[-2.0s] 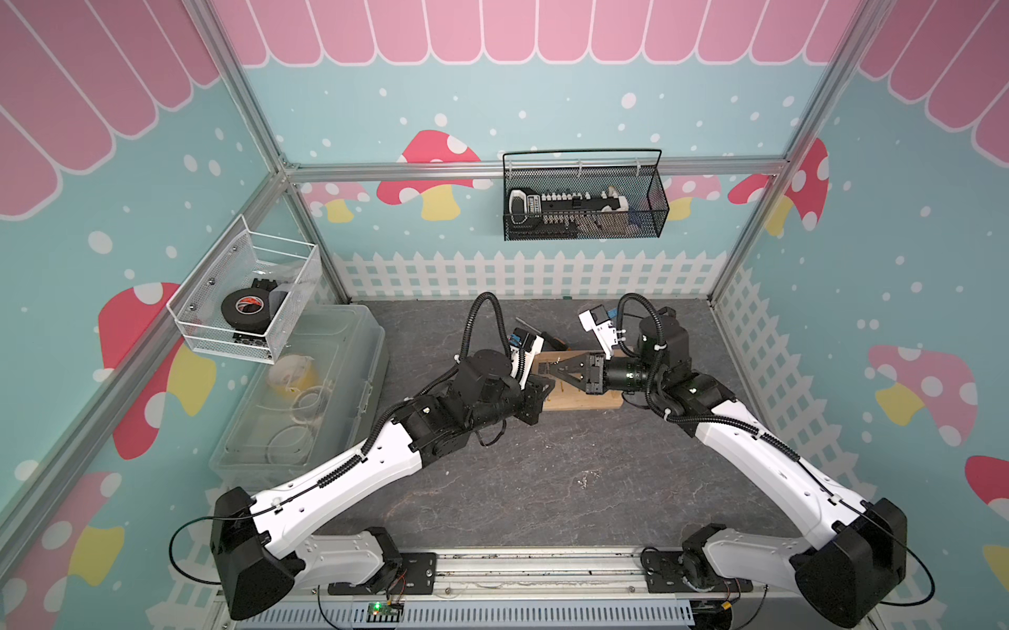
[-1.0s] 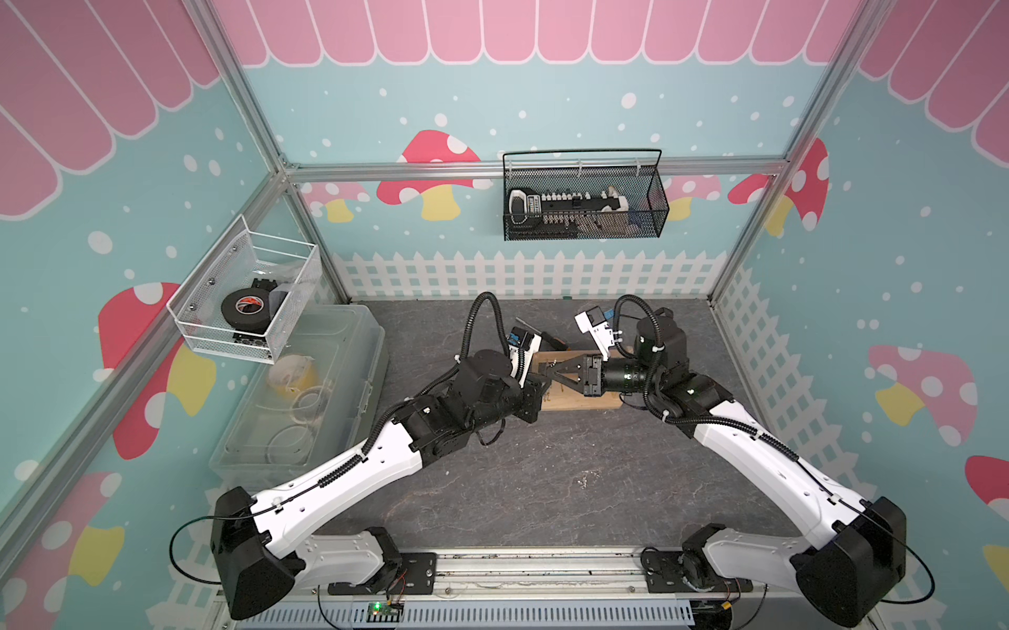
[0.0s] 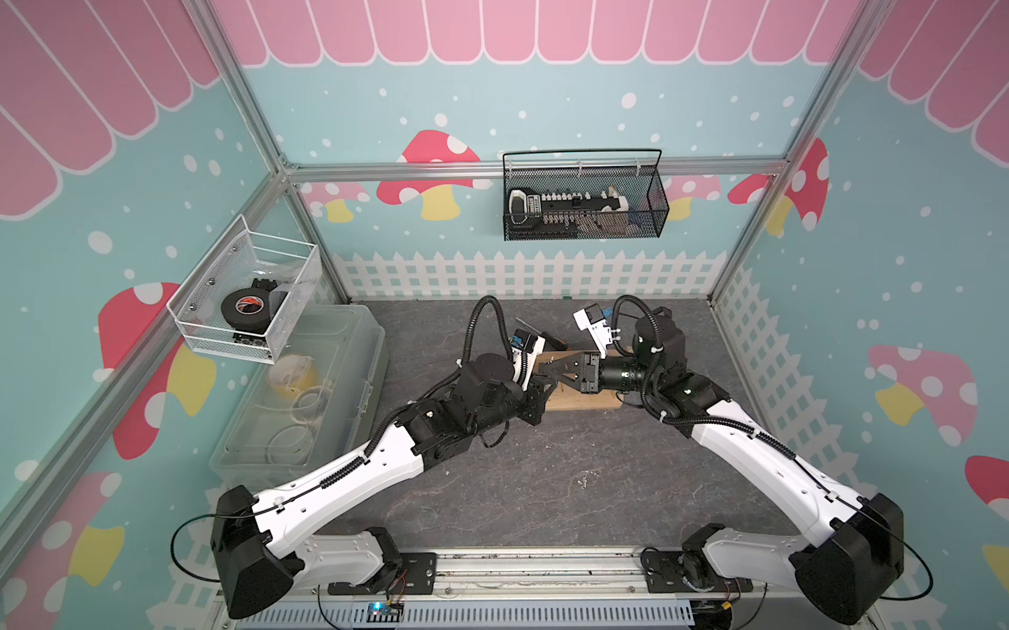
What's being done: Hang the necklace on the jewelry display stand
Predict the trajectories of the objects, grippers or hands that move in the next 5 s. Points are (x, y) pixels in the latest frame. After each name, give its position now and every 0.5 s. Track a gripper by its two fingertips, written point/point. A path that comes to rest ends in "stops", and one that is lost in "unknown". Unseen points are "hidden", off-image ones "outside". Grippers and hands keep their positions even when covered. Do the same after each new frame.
thin chain necklace: (549, 386) (548, 386) (552, 387) (569, 387) (581, 387) (590, 387) (593, 387) (592, 386) stops
robot's left gripper: (549, 379)/(556, 383) (549, 377)/(550, 377) (547, 376)/(548, 376) (564, 377)/(564, 377) (574, 376)/(574, 376) (584, 364)/(585, 364) (588, 360)/(588, 360) (583, 362)/(583, 362) (573, 359)/(578, 361) (576, 359)/(581, 361) (578, 354)/(586, 357)
robot's right gripper: (544, 369)/(544, 368) (543, 367)/(543, 367) (550, 365)/(551, 365) (568, 375)/(569, 374) (579, 378)/(580, 378) (590, 366)/(591, 366) (594, 364)/(595, 364) (591, 364)/(592, 364) (593, 367)/(594, 367) (589, 366)/(597, 367) (591, 366)/(603, 367)

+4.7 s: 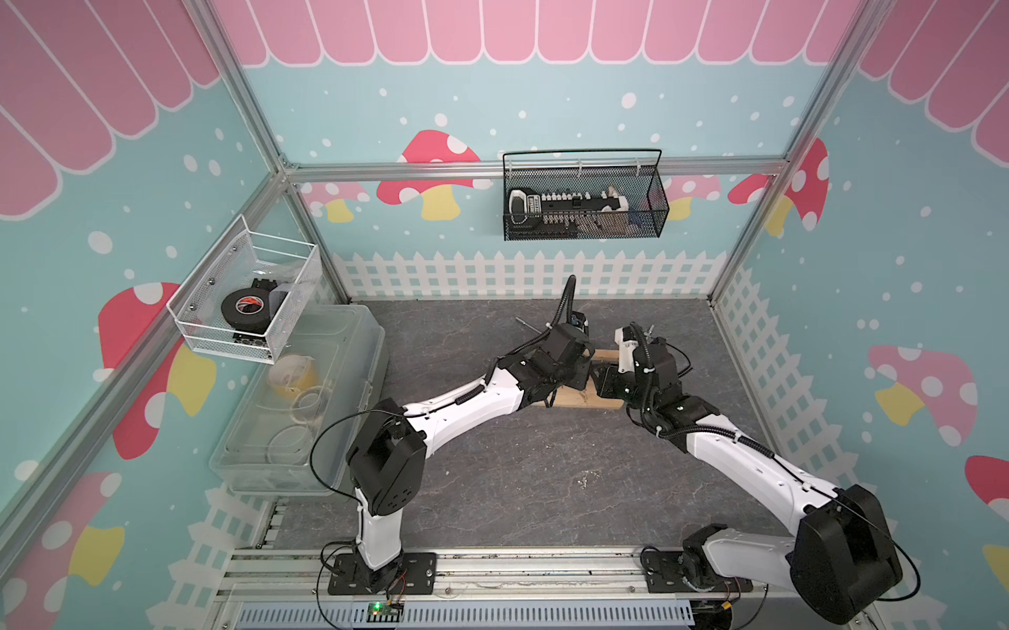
robot's left gripper: (576, 359)/(582, 361) (580, 348)/(589, 351) (554, 343)/(564, 346) (511, 402)/(521, 403) (517, 400)/(527, 400) (510, 391)/(519, 391) (508, 393)/(517, 393) (508, 393)/(517, 393) (508, 393)/(517, 393) (546, 438)/(557, 441) (590, 468)/(604, 476)
robot's right gripper: (590, 367)/(598, 368) (592, 365)/(606, 366) (603, 358)/(618, 358) (605, 413)/(617, 412) (595, 400)/(606, 397) (582, 378)/(590, 376) (586, 373)/(587, 372) (584, 369)/(587, 369) (587, 370)/(595, 368) (598, 396)/(613, 393) (625, 429)/(644, 430)

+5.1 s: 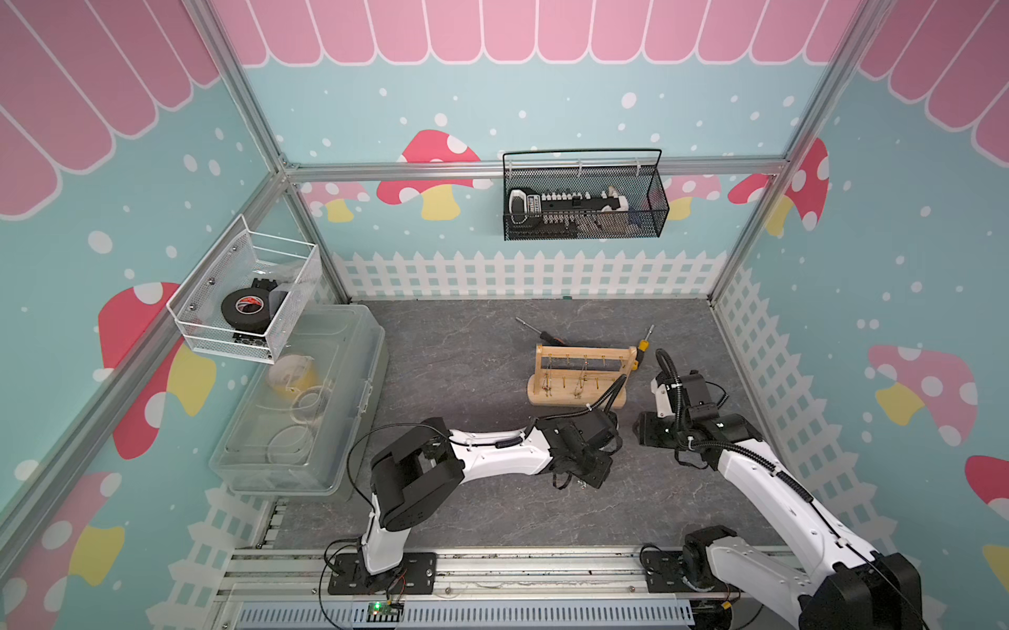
robot's left gripper: (595, 467)/(608, 475) (594, 469)/(603, 476) (596, 476)/(600, 480) (598, 477)/(598, 477) (591, 449)/(599, 455) (585, 460)/(595, 467) (586, 466)/(587, 467) (582, 463)/(582, 463) (589, 449)/(589, 449) (577, 464)/(588, 471) (585, 469)/(585, 470)
robot's right gripper: (634, 428)/(653, 430) (653, 419)/(672, 425) (659, 405)/(678, 411) (661, 396)/(679, 402) (658, 394)/(676, 400) (657, 392)/(676, 398) (655, 392)/(673, 398) stops

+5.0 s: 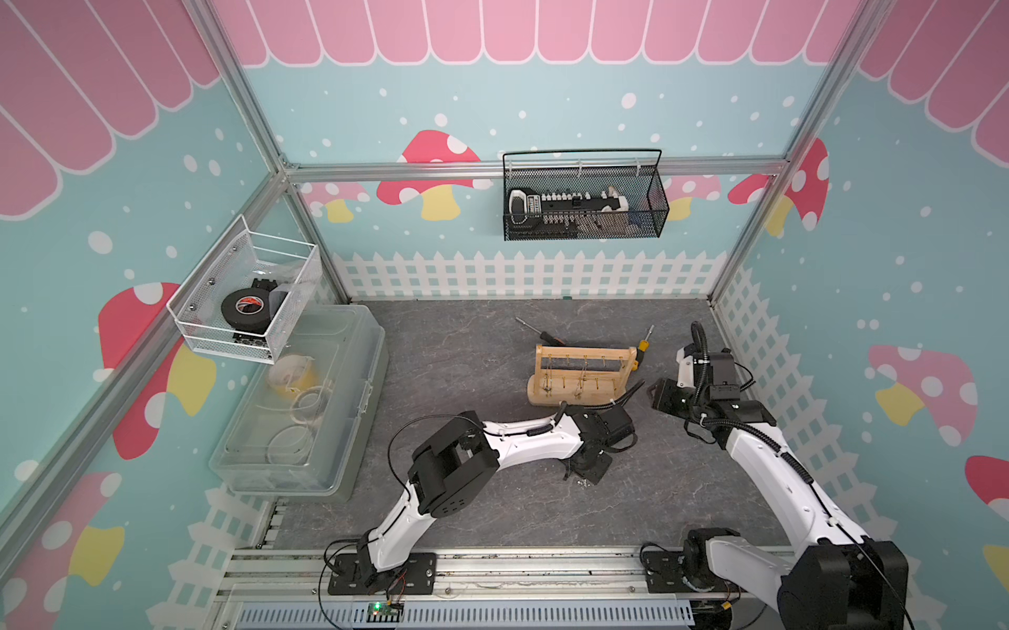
thin chain necklace: (587, 479) (587, 479) (587, 479) (587, 479) (587, 479) (587, 479) (586, 474) (585, 468) hidden hidden (574, 427)
robot's left gripper: (585, 469)/(585, 470) (585, 468)/(585, 468) (584, 462)/(589, 465) (580, 461)/(591, 468) (584, 469)/(586, 471) (579, 471)/(579, 471) (585, 459)/(585, 459) (588, 437)/(588, 437) (575, 387)/(575, 387) (578, 394)/(578, 394) (580, 397)/(580, 397)
robot's right gripper: (648, 390)/(666, 396) (647, 390)/(664, 396) (645, 393)/(662, 399) (645, 393)/(663, 399) (645, 393)/(663, 399) (645, 391)/(663, 397) (645, 390)/(662, 396) (628, 395)/(644, 399) (587, 400)/(598, 397) (576, 402)/(582, 389) (571, 411)/(573, 401)

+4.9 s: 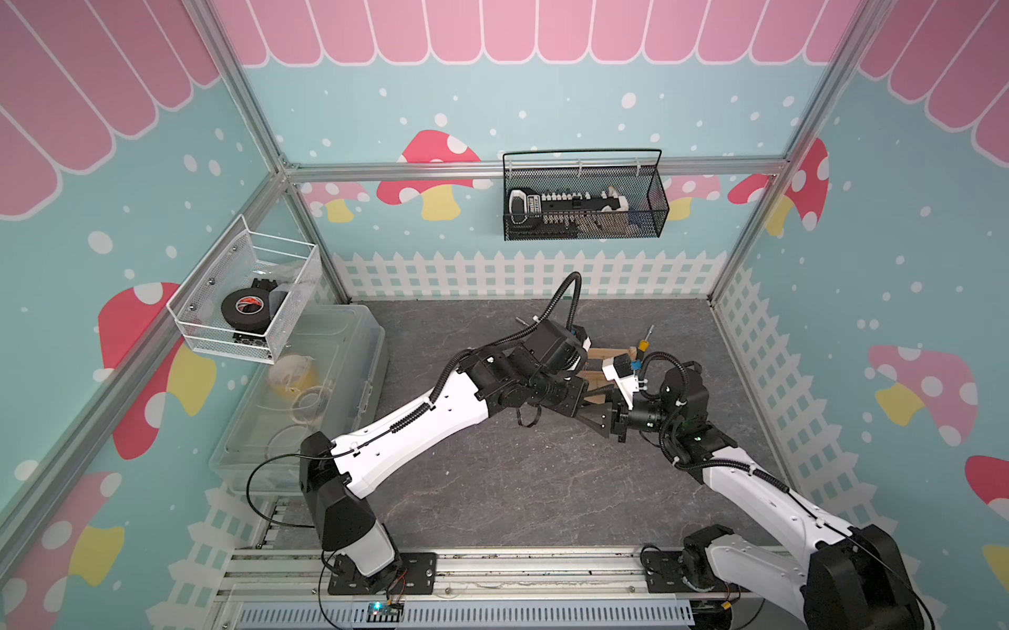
robot's left gripper: (580, 396)/(580, 396) (580, 394)/(580, 394) (579, 396)/(580, 396) (574, 396)/(575, 396) (551, 407)/(561, 410) (563, 410)/(574, 415) (566, 406)/(577, 412) (569, 408)/(580, 415) (568, 409)/(578, 415) stops

